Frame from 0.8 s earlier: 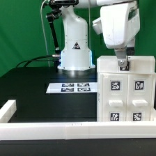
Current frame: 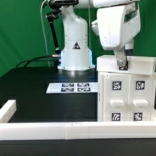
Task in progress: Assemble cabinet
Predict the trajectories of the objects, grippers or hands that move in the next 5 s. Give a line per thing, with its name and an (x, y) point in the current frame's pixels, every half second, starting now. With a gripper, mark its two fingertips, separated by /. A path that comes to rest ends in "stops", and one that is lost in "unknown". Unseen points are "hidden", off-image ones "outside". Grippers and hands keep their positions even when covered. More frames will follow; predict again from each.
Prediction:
white cabinet top: (126, 65) (127, 65) (129, 66) (127, 66) (127, 65) (130, 65) (131, 63) (130, 62) (123, 63) (118, 64) (118, 64)
white cabinet body with doors: (126, 99) (125, 99) (127, 99) (127, 99) (127, 99) (128, 98) (127, 97) (124, 95) (120, 97) (117, 99) (117, 99)
gripper: (123, 64)/(128, 58) (116, 64)/(132, 58) (116, 64)/(139, 59) (115, 63)/(141, 60) (116, 62)/(141, 60) (123, 60)/(139, 60) (130, 58)/(135, 60) (132, 56)/(128, 59) (135, 56)/(129, 60) (147, 40)/(143, 41) (151, 40)/(149, 40)

